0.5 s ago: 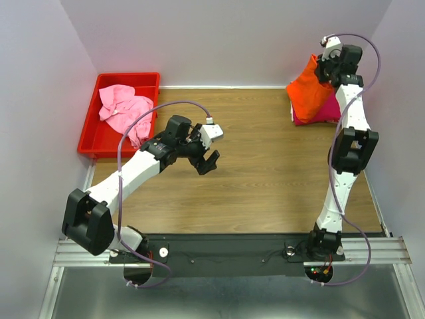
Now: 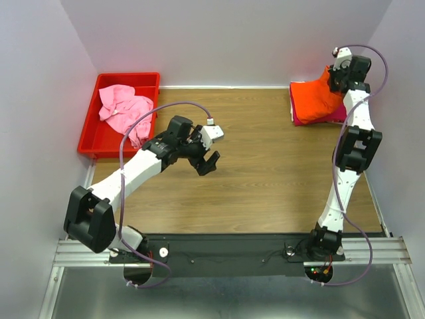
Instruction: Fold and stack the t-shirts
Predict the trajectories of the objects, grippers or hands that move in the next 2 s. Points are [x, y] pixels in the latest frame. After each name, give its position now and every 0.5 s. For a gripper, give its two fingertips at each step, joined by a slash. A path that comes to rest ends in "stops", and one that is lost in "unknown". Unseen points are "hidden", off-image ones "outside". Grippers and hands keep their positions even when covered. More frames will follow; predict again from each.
robot's left gripper: [206, 151]/[216, 168] [205, 151]/[216, 168] [200, 150]/[211, 166] [192, 141]/[205, 154] [177, 151]/[192, 161]
robot's right gripper: [329, 81]/[329, 81] [331, 82]/[349, 78] [326, 76]/[347, 72] [311, 107]/[330, 107] [299, 151]/[316, 150]

